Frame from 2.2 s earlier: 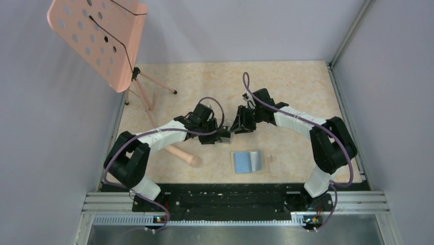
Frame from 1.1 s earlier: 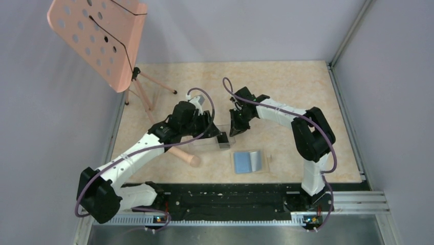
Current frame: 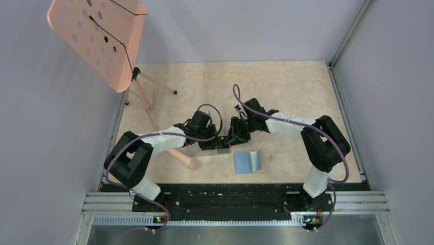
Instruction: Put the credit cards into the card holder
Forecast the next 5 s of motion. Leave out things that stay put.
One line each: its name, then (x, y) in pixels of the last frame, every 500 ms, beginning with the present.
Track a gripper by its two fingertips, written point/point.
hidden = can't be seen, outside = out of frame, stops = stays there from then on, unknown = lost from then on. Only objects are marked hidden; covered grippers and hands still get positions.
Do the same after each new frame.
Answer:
black credit card: (223, 143) (223, 143) (223, 143) (223, 143) (223, 143) (223, 143) (223, 142) (223, 142) (222, 137) (220, 128) (229, 132)
robot's left gripper: (215, 148)/(221, 146) (217, 148)/(218, 148) (217, 146)/(220, 146) (217, 147)/(219, 147) (217, 147)/(217, 147) (220, 143)/(221, 143) (221, 142)/(224, 142) (223, 143)/(224, 143) (224, 145)/(224, 145) (221, 130)/(221, 130) (229, 137)/(229, 137)
robot's right gripper: (225, 143)/(230, 144) (225, 143)/(229, 144) (225, 143)/(229, 144) (225, 144)/(229, 145) (225, 144)/(229, 145) (225, 144)/(229, 145) (225, 144)/(229, 145) (225, 144)/(229, 145) (225, 143)/(229, 144) (232, 123)/(242, 126) (241, 127)/(243, 130)

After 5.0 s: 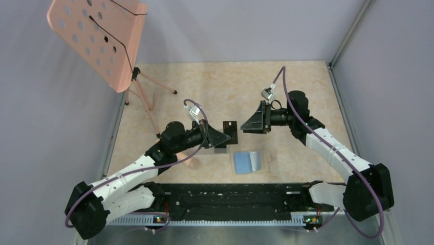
clear plastic card box: (207, 142) (207, 142) (207, 142) (207, 142) (207, 139) (209, 131) (210, 125) stops
black credit card: (230, 133) (234, 133) (239, 135) (251, 139) (255, 147) (257, 151) (258, 154) stops
black credit card: (220, 142) (220, 142) (220, 142) (220, 142) (220, 141) hidden hidden (223, 127) stops
robot's left gripper: (230, 136)/(230, 136) (235, 137)/(235, 137) (229, 144)/(234, 143) (209, 163)/(217, 163) (208, 156)/(218, 156) (216, 146)/(227, 145) (221, 154)/(231, 153) (227, 165)/(233, 165) (232, 166)/(233, 166) stops
robot's right gripper: (241, 127)/(243, 130) (238, 131)/(238, 131) (240, 131)/(240, 131) (253, 136)/(253, 136) (257, 146)/(257, 146) (259, 151)/(259, 151) (259, 152)/(259, 153) (258, 155)/(258, 155) stops

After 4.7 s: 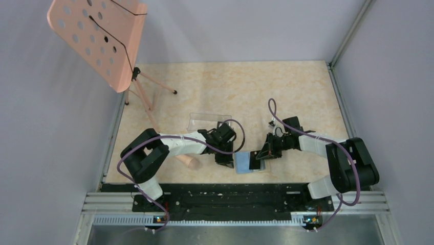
blue open card holder: (251, 162) (251, 162) (252, 162) (254, 164) (254, 164) (255, 166) (258, 163) (261, 162) (256, 164) stops
robot's right gripper: (257, 158)/(257, 158) (257, 150)/(257, 150) (256, 157)/(256, 157) (256, 161)/(256, 161) (255, 161)/(255, 161) (251, 163)/(253, 164) (250, 159)/(260, 160) (254, 160)/(266, 160) (250, 161)/(252, 161) (248, 159)/(255, 159) (252, 162)/(259, 162)

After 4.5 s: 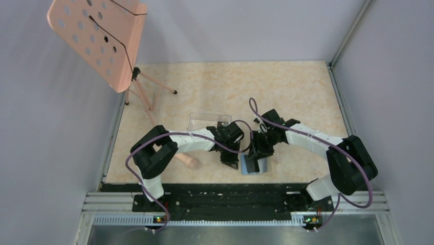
black credit card: (252, 164) (248, 164) (245, 163) stops
robot's left gripper: (237, 168)/(237, 168) (237, 168)/(237, 168) (237, 168)/(237, 168) (228, 164)/(231, 164) (234, 161)/(241, 161) stops
robot's right gripper: (249, 158)/(255, 158) (252, 163)/(259, 163) (250, 165)/(251, 166) (244, 163)/(249, 163) (249, 160)/(251, 160) (253, 168)/(253, 168) stops

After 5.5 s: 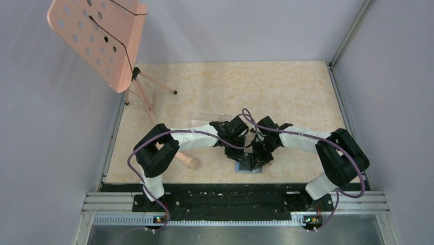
clear plastic card box: (210, 125) (210, 125) (210, 125) (210, 125) (210, 125) (210, 125) (210, 125) (210, 125) (211, 126) (214, 133) (215, 135)
blue open card holder: (251, 163) (251, 163) (249, 162) (238, 161) stops
robot's left gripper: (240, 161)/(243, 161) (248, 159)/(252, 159) (244, 161)/(244, 161) (235, 160)/(235, 160) (245, 162)/(252, 162) (249, 162)/(258, 163) (233, 141)/(240, 139) (211, 120)/(217, 116) (208, 124)/(214, 122) (214, 131)/(221, 130) (217, 135)/(224, 134)
robot's right gripper: (253, 168)/(253, 168) (253, 169)/(253, 169) (252, 168)/(252, 168) (252, 162)/(252, 162) (258, 147)/(258, 147) (259, 148)/(259, 148) (252, 140)/(256, 141) (234, 128)/(241, 130) (228, 129)/(232, 129) (233, 132)/(235, 132) (235, 135)/(241, 135)

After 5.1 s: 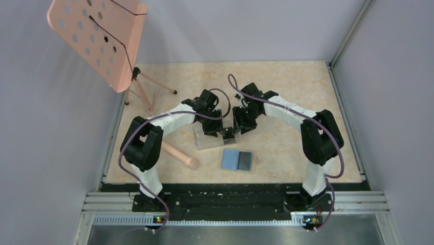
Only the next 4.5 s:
robot's left gripper: (217, 136)/(224, 135) (221, 139)/(227, 138) (221, 138)/(226, 137) (224, 138)/(224, 138) (225, 138)/(225, 138) (226, 137)/(226, 137) (233, 134)/(235, 134) (231, 136)/(234, 136) (230, 135)/(230, 135) (225, 133)/(225, 133)
robot's right gripper: (234, 134)/(240, 134) (231, 136)/(238, 137) (228, 140)/(234, 141) (232, 140)/(236, 140) (234, 141)/(236, 141) (234, 141)/(237, 141) (234, 140)/(236, 140) (234, 139)/(236, 140) (232, 135)/(239, 135) (245, 125)/(253, 127)

